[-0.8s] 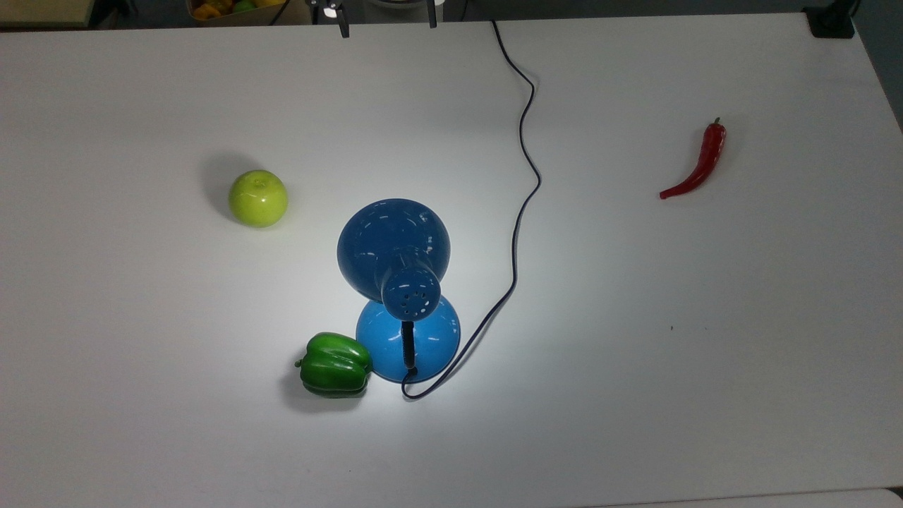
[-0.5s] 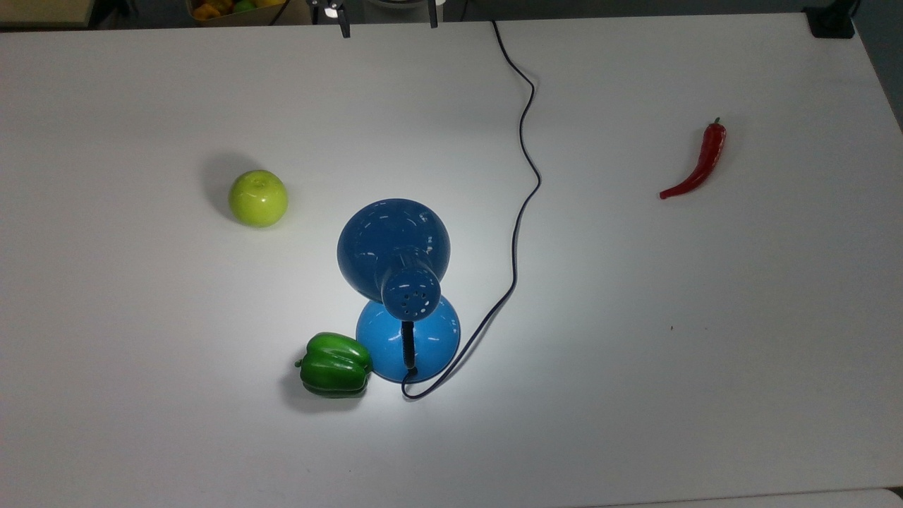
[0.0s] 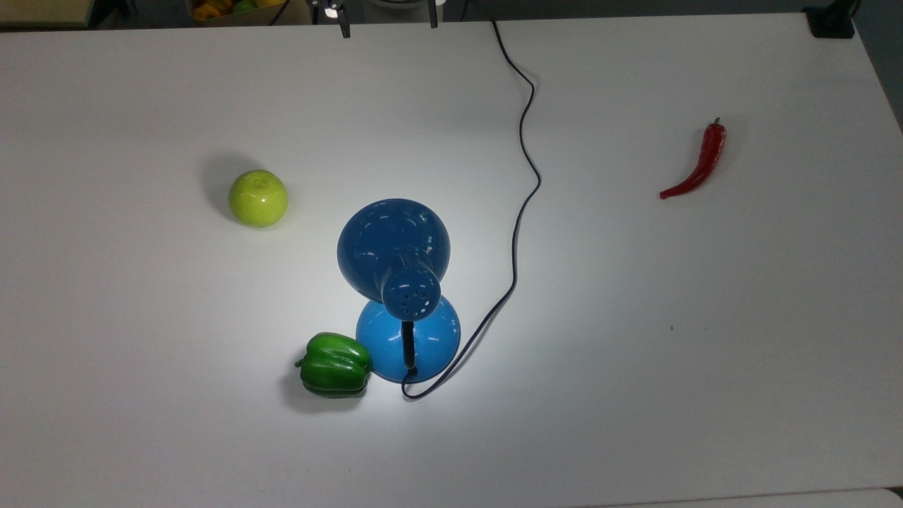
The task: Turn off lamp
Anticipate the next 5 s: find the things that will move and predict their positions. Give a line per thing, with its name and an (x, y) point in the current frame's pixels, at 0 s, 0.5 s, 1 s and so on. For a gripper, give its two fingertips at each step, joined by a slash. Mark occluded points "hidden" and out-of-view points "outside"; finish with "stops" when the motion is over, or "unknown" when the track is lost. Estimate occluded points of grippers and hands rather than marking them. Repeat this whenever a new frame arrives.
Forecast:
robot gripper: (346, 37)/(433, 27) (363, 42)/(421, 35) (379, 47)/(408, 43) (390, 47)/(397, 46) (391, 51)/(398, 50) (394, 69)/(401, 69) (392, 112)/(399, 112) (391, 149)/(397, 149) (394, 187)/(399, 187) (394, 221)/(399, 221) (395, 242)/(401, 242)

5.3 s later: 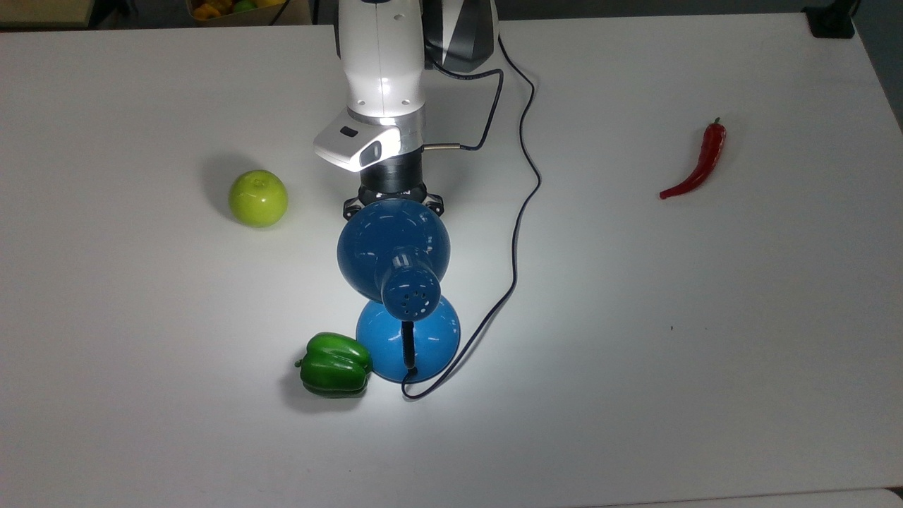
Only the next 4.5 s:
robot gripper: (397, 255)/(402, 255) (402, 275)/(408, 275) (402, 284)/(408, 284) (404, 288)/(409, 288) (404, 290)/(409, 290) (403, 289)/(409, 289) (401, 262)/(407, 262) (389, 187)/(412, 187) (358, 90)/(433, 90) outside

